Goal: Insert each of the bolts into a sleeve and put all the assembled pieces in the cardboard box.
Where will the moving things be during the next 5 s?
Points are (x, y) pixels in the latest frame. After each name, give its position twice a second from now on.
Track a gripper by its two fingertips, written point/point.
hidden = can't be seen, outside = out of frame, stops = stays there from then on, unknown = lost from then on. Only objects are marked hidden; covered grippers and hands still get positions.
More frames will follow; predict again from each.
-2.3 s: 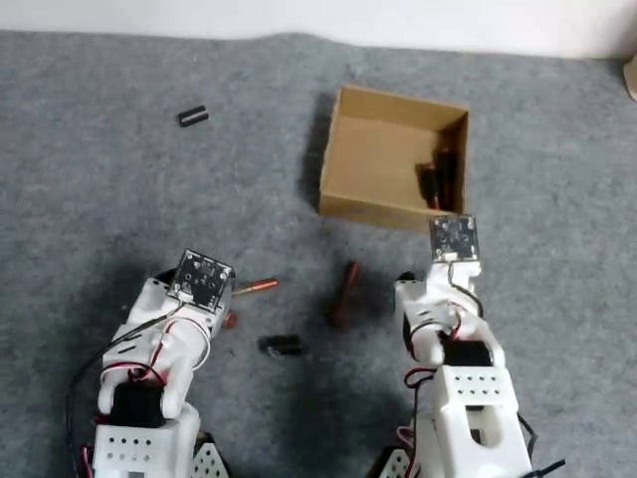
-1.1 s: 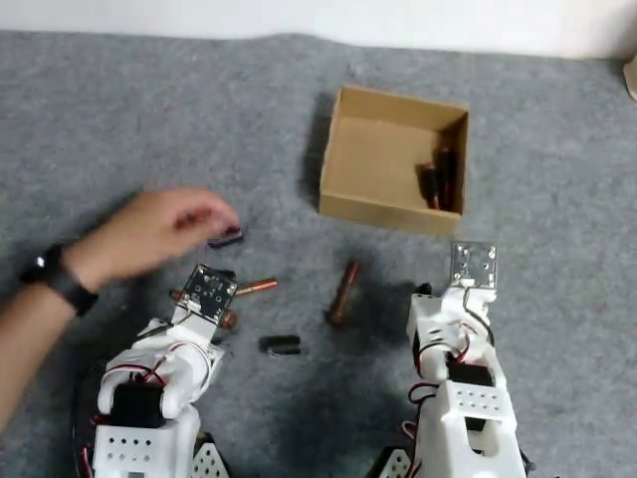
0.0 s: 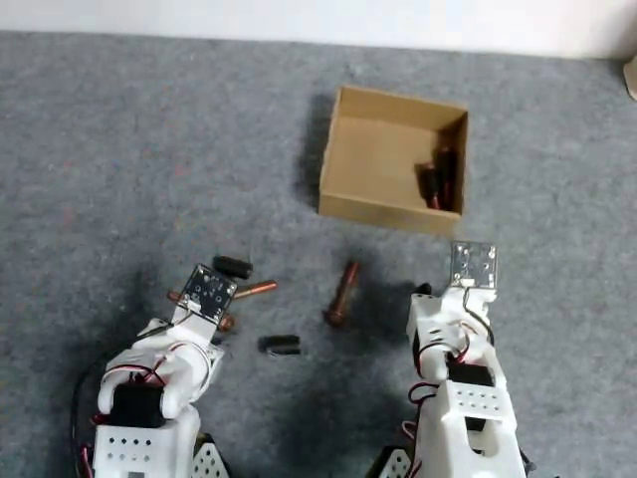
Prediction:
left gripper: (183, 315)/(189, 318) (151, 295)/(164, 297) (119, 275)/(138, 277) (112, 285)/(151, 284) (119, 306)/(165, 290) (128, 320)/(172, 287) (151, 324)/(188, 289) (172, 329)/(203, 297) (190, 334)/(217, 309) (204, 327)/(217, 313) (189, 315)/(198, 309)

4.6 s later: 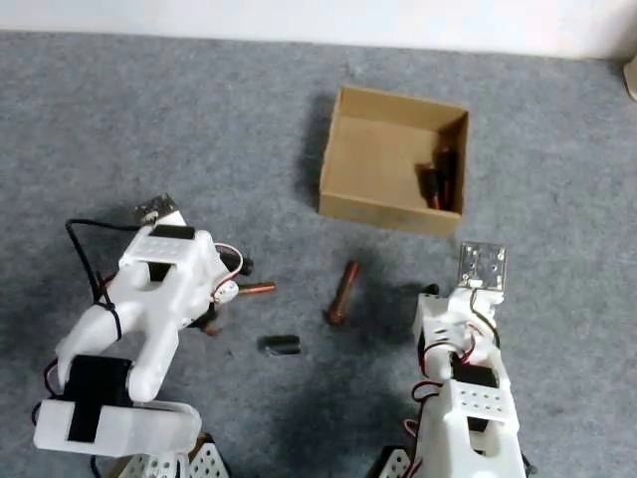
copper bolt: (201, 315) (190, 309) hidden hidden hidden hidden (148, 287) (148, 287) hidden hidden (146, 283)
left gripper: (206, 325)/(216, 314) (185, 311)/(195, 307) (164, 295)/(172, 303) (132, 290)/(136, 302) (125, 289)/(135, 308) (118, 292)/(144, 296) (114, 302)/(152, 284) (121, 315)/(161, 279) (136, 317)/(183, 274) (137, 326)/(175, 280) (140, 338)/(162, 291)

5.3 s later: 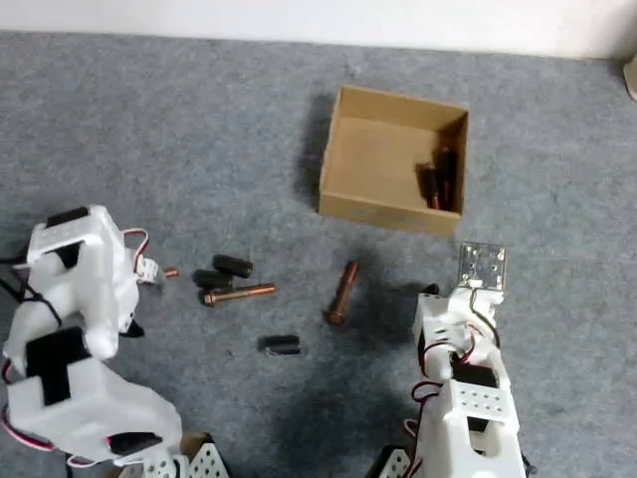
copper bolt: (143, 277) (130, 251) (125, 230) (125, 230) (124, 232) (118, 240) (112, 248) (126, 205) (146, 149) (145, 201) (161, 236)
left gripper: (143, 334)/(161, 290) (130, 309)/(143, 266) (113, 287)/(122, 241) (120, 251)/(130, 210) (119, 258)/(132, 221) (110, 254)/(121, 229) (102, 250)/(111, 237) (118, 198)/(128, 193) (140, 135)/(152, 134) (135, 191)/(155, 193) (152, 228)/(171, 228)

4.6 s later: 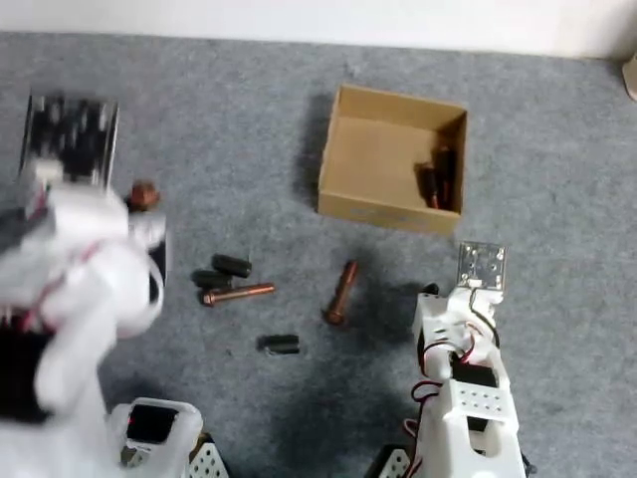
copper bolt: (144, 211) (165, 242) (173, 267) (126, 270) (115, 271) (113, 271) (110, 271) (110, 268) (99, 234) (167, 238) (235, 242)
black sleeve: (282, 345) (282, 345) (282, 345) (282, 345) hidden hidden hidden hidden hidden hidden (301, 295)
left gripper: (133, 202)/(155, 204) (157, 235)/(175, 235) (167, 261)/(182, 259) (119, 264)/(135, 261) (108, 265)/(124, 262) (106, 265)/(122, 261) (104, 265)/(120, 261) (104, 262)/(120, 258) (85, 221)/(102, 218) (149, 224)/(167, 219) (214, 227)/(232, 221)
right gripper: (436, 285)/(429, 287) (437, 285)/(430, 287) (420, 287)/(413, 292) (332, 298)/(323, 316) (307, 309)/(297, 333) (297, 321)/(287, 348) (287, 333)/(278, 362) (286, 338)/(281, 354) (300, 312)/(292, 324) (302, 301)/(291, 314) (304, 290)/(291, 304)

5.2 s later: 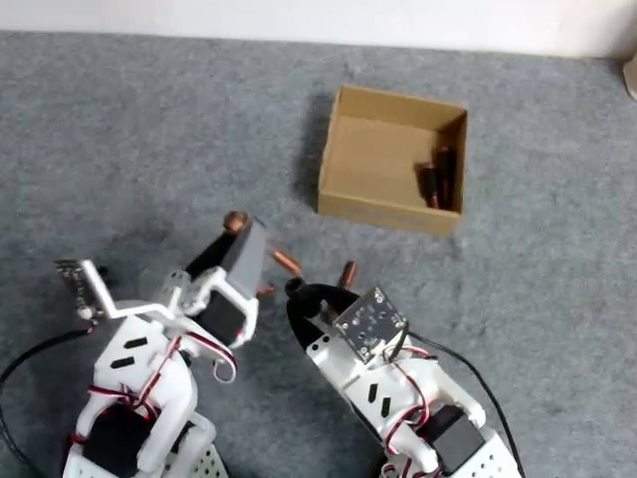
copper bolt: (263, 244) (270, 258) (280, 272) (295, 289) (307, 299) (312, 303) (330, 291) (361, 274) (385, 197) (404, 150) (407, 168)
black sleeve: (301, 295) (301, 296) (303, 297) (305, 298) (307, 299) (308, 299) (326, 286) (359, 269) (383, 190) (403, 144) hidden
left gripper: (240, 228)/(258, 221) (251, 241)/(267, 233) (268, 260)/(284, 255) (286, 276)/(312, 279) (276, 270)/(338, 286) (229, 250)/(301, 256) (211, 232)/(218, 236) (198, 233)/(204, 235) stops
right gripper: (305, 286)/(291, 300) (305, 288)/(291, 302) (307, 289)/(293, 303) (309, 289)/(295, 303) (310, 288)/(296, 302) (311, 287)/(296, 301) (330, 276)/(314, 287) (364, 260)/(346, 268) (389, 184)/(371, 190) (410, 142)/(392, 146) (416, 164)/(399, 167)

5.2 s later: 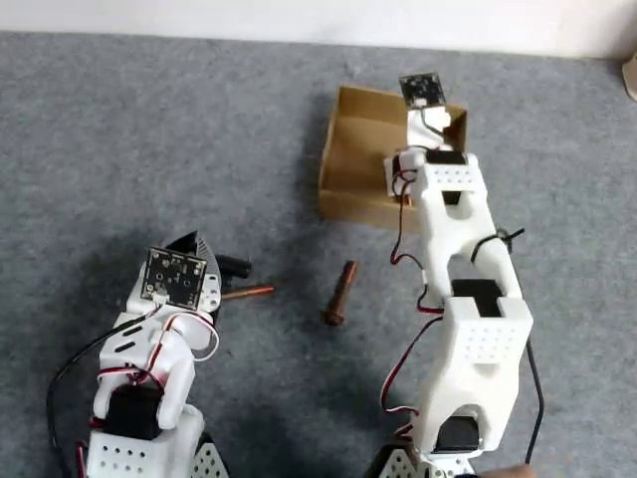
copper bolt: (238, 294) (238, 294) (238, 294) (238, 294) (238, 294) (238, 294) (238, 294) (238, 294) (238, 294) (239, 301) (241, 312)
left gripper: (194, 231)/(200, 233) (194, 231)/(200, 233) (194, 233)/(201, 235) (202, 246)/(215, 249) (219, 263)/(242, 269) (219, 276)/(252, 276) (214, 292)/(252, 275) (223, 306)/(261, 278) (221, 313)/(256, 278) (220, 316)/(250, 281) (224, 319)/(250, 288)
right gripper: (416, 176)/(398, 179) (420, 179)/(389, 186) (403, 175)/(363, 187) (399, 223)/(358, 241) (408, 270)/(378, 292) (404, 277)/(389, 300) (397, 282)/(382, 300) (393, 291)/(380, 304) stops

